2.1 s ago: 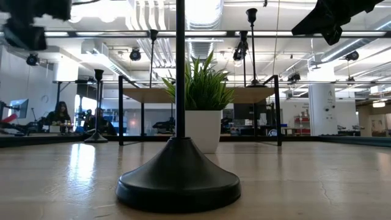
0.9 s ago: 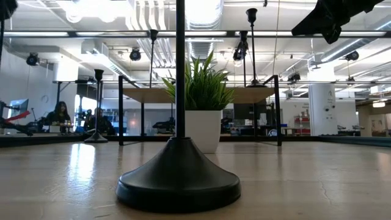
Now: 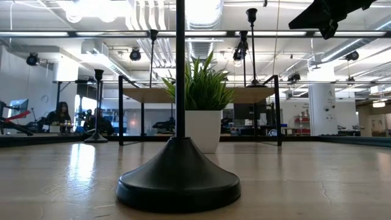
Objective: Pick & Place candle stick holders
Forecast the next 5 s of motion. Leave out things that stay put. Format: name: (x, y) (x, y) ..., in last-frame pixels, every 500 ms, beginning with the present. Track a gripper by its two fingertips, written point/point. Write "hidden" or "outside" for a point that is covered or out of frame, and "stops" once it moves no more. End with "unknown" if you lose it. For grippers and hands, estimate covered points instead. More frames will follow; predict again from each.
robot's left gripper: outside outside outside outside outside outside outside outside outside (1, 102)/outside (112, 49)/(111, 41)

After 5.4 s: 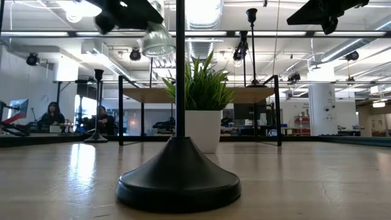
clear glass candle holder: (156, 32) (180, 54) hidden hidden hidden hidden hidden hidden hidden hidden hidden
robot's left gripper: (158, 29)/(162, 24) (183, 49)/(188, 47) (193, 69)/(198, 68) (195, 74)/(201, 73) (195, 75)/(200, 74) (193, 76)/(201, 75) (194, 74)/(205, 71) (193, 48)/(204, 42) (146, 24)/(158, 21) (131, 58)/(142, 56) (181, 31)/(183, 19)
robot's right gripper: (287, 23)/(287, 23) (288, 23)/(288, 23) (289, 28)/(289, 28) (290, 29)/(290, 29) stops

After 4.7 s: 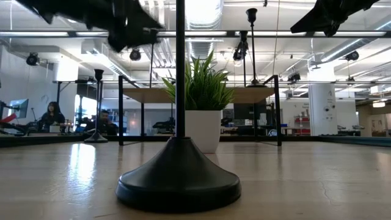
robot's left gripper: (162, 37)/(166, 25) (203, 37)/(207, 29) (221, 55)/(224, 54) (218, 60)/(218, 60) (211, 67)/(211, 67) (204, 69)/(204, 69) (203, 44)/(203, 44) (130, 49)/(131, 49) (104, 63)/(107, 63) (85, 78)/(98, 80) (88, 78)/(101, 80)
robot's right gripper: (291, 31)/(291, 31) (291, 31)/(291, 31) (292, 34)/(292, 34) (292, 34)/(292, 34) (292, 34)/(292, 34) (292, 34)/(292, 34) (295, 39)/(295, 40) (295, 38)/(295, 38) (294, 37)/(294, 37) (294, 37)/(294, 37) (291, 31)/(291, 31)

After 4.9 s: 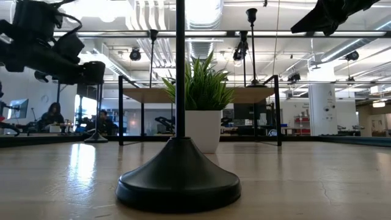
black candlestick holder: (97, 107) (97, 107) (97, 107) (98, 106) (108, 70) (118, 33) (141, 33) (141, 44) (140, 48) stops
robot's left gripper: (89, 77)/(102, 78) (91, 83)/(104, 84) (94, 87)/(105, 88) (103, 88)/(104, 88) (110, 57)/(111, 57) (125, 9)/(126, 8) (156, 15)/(156, 15) (149, 29)/(150, 29) (147, 34)/(148, 33) (148, 35)/(148, 35) (148, 37)/(149, 37)

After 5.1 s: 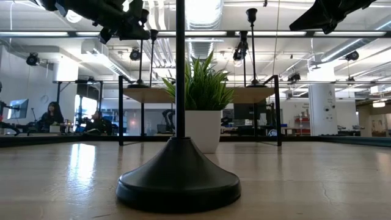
robot's left gripper: (148, 38)/(149, 37) (147, 38)/(150, 37) (143, 36)/(151, 33) (130, 31)/(136, 22) (112, 32)/(112, 17) (121, 28)/(112, 8) (130, 53)/(111, 36) (135, 58)/(107, 43) (144, 34)/(90, 9) (184, 15)/outside outside

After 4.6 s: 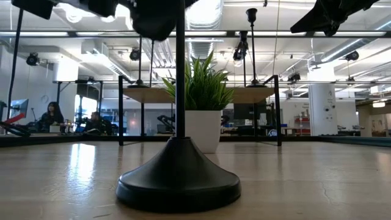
black candlestick holder: (180, 106) (182, 105) (192, 93) (187, 67) (182, 41) (182, 31) (185, 33) (176, 22) (180, 20) (180, 36) (176, 47)
robot's left gripper: outside outside outside outside (180, 1)/(180, 1) (179, 22)/(180, 21) (182, 21)/(183, 20) outside outside (182, 23)/(183, 23) (175, 38)/(176, 38)
robot's right gripper: (291, 31)/(291, 31) (291, 31)/(291, 31) (291, 32)/(291, 32) (291, 34)/(291, 34) (291, 35)/(291, 35) (291, 36)/(291, 36) (291, 36)/(291, 36) (291, 36)/(291, 36) (295, 44)/(295, 44) stops

